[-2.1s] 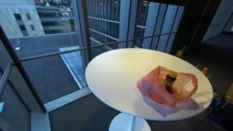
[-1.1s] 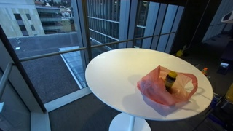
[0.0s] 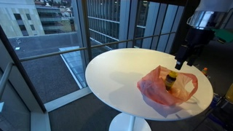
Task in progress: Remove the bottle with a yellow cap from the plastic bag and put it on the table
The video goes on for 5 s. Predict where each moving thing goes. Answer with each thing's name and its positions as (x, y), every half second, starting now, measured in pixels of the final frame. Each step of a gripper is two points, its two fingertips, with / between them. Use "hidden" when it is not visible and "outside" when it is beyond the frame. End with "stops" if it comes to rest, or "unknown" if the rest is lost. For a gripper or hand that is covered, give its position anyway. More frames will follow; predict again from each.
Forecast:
gripper: (189, 66)/(178, 69) (189, 67)/(178, 71) (184, 72)/(173, 76) (181, 78)/(171, 82) (179, 79)/(169, 83) (178, 77)/(167, 80) (178, 75)/(167, 78) (178, 73)/(167, 77) (176, 74)/(168, 77) (174, 74)/(169, 76) (175, 71)/(170, 73)

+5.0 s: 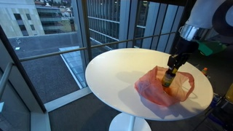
bottle with yellow cap: (169, 77) (172, 68) (174, 60) (179, 59) (184, 63) (189, 67) (194, 73) (196, 75) stops
gripper: (175, 71)/(170, 73) (177, 64)/(172, 66) (181, 54)/(176, 55) (186, 49)/(181, 48) (191, 52)/(185, 51) (195, 61)/(189, 61) (199, 68)/(193, 69) (202, 69)/(195, 70) (202, 69)/(195, 70) (204, 68)/(193, 69) (205, 65)/(193, 67)

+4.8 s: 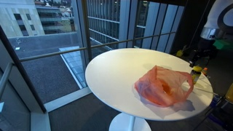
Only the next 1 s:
gripper: (204, 65)/(192, 67) (207, 64)/(197, 67) (217, 59)/(207, 63)

